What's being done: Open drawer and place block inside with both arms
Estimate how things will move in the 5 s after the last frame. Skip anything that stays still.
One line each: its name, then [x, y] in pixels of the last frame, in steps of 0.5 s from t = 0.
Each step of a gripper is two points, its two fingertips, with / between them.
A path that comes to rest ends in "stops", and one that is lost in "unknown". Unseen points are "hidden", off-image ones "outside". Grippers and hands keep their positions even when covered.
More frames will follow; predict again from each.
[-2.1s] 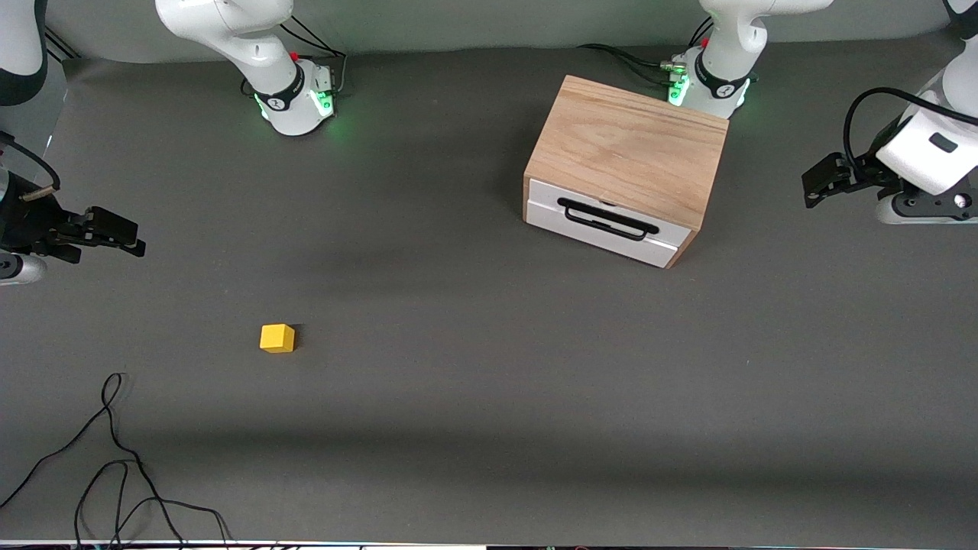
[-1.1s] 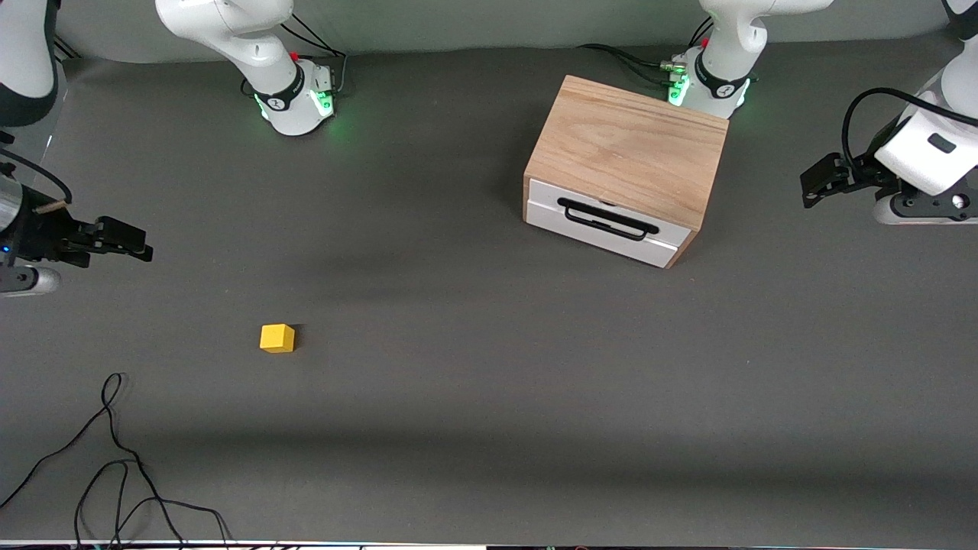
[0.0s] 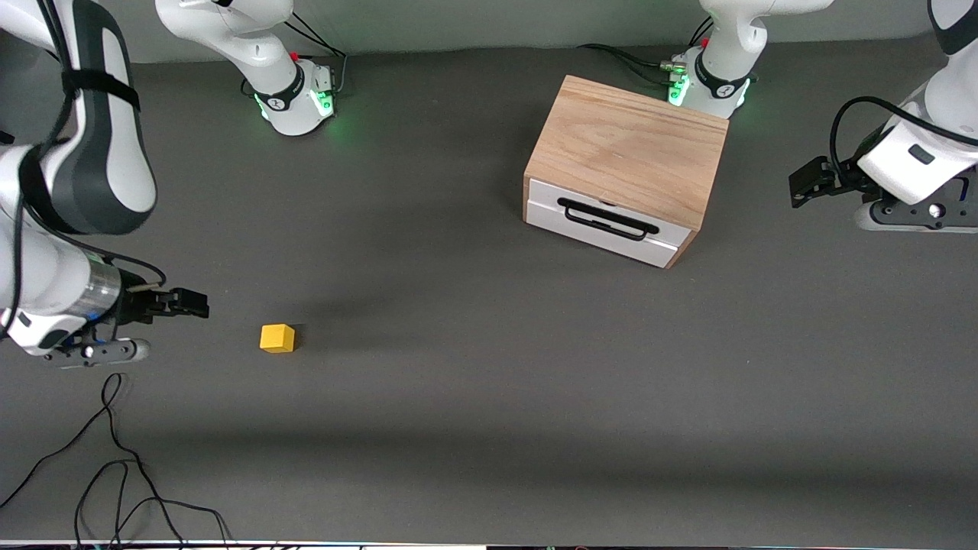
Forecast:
white-fronted drawer with black handle: [619, 188] [619, 188] [619, 188] [619, 188] [619, 188] [619, 188] [619, 188] [617, 194] [611, 210] [608, 220] [607, 227]
robot's left gripper: [796, 202]/[862, 203] [793, 204]/[858, 204] [719, 223]/[775, 205] [656, 273]/[695, 240] [608, 273]/[638, 237] [606, 261]/[633, 226] [607, 255]/[625, 232] [615, 244]/[619, 238] [610, 265]/[614, 259] [607, 277]/[612, 271] [606, 293]/[613, 283]
robot's right gripper: [154, 318]/[205, 313] [200, 351]/[245, 347] [229, 359]/[272, 356] [254, 350]/[295, 349] [246, 345]/[287, 345] [250, 342]/[289, 343] [252, 341]/[291, 341] [256, 341]/[292, 341] [265, 342]/[288, 342] stops

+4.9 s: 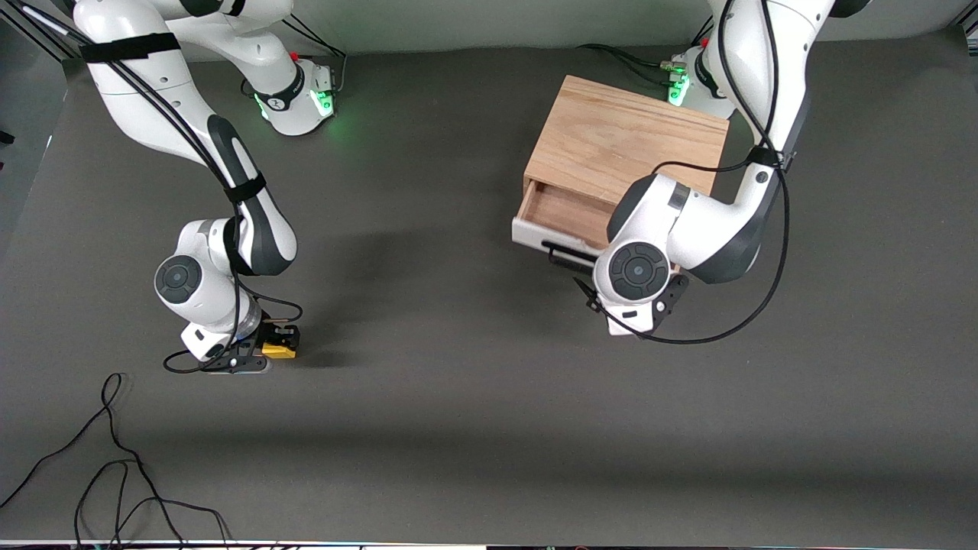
yellow block: [280, 344] [278, 347] [294, 324] [413, 263] [491, 235] [561, 211] [561, 215] [562, 218] hidden hidden [555, 225]
robot's left gripper: [606, 286]/[611, 278] [605, 325]/[634, 292] [663, 293]/[709, 261] [735, 232]/[797, 211] [782, 234]/[848, 221] [781, 230]/[847, 218] [782, 231]/[848, 218] [803, 219]/[869, 207] [803, 213]/[869, 203] [809, 216]/[876, 209] [808, 219]/[875, 211]
robot's right gripper: [268, 348]/[292, 347] [267, 351]/[291, 350] [284, 326]/[313, 328] [396, 261]/[427, 266] [508, 207]/[539, 210] [539, 217]/[567, 222] [541, 219]/[567, 224] [540, 223]/[565, 228] [544, 226]/[568, 231] [538, 223]/[581, 232] [535, 211]/[583, 220]

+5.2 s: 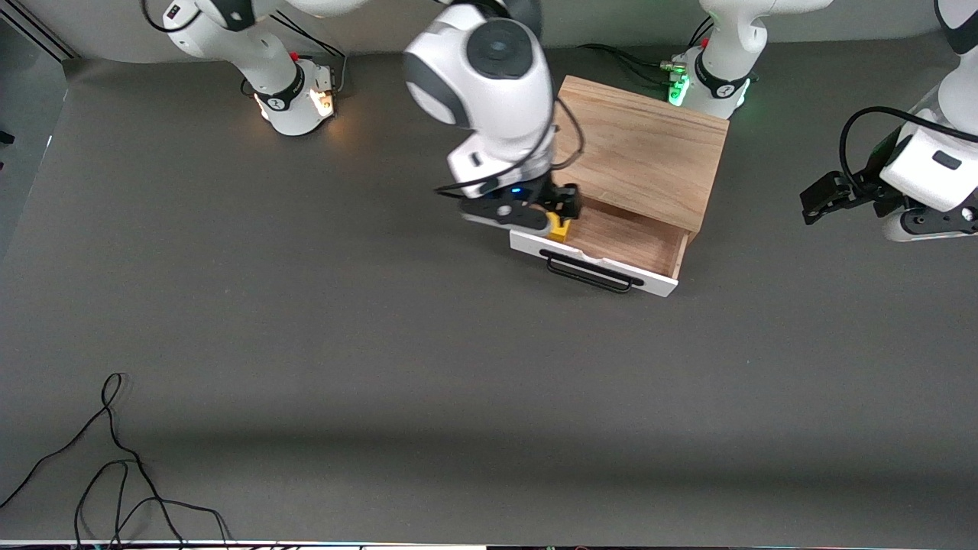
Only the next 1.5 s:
robot's right gripper: [510, 212]/[560, 223] [346, 260]/[401, 266] [173, 264]/[223, 270] [112, 249]/[164, 252]

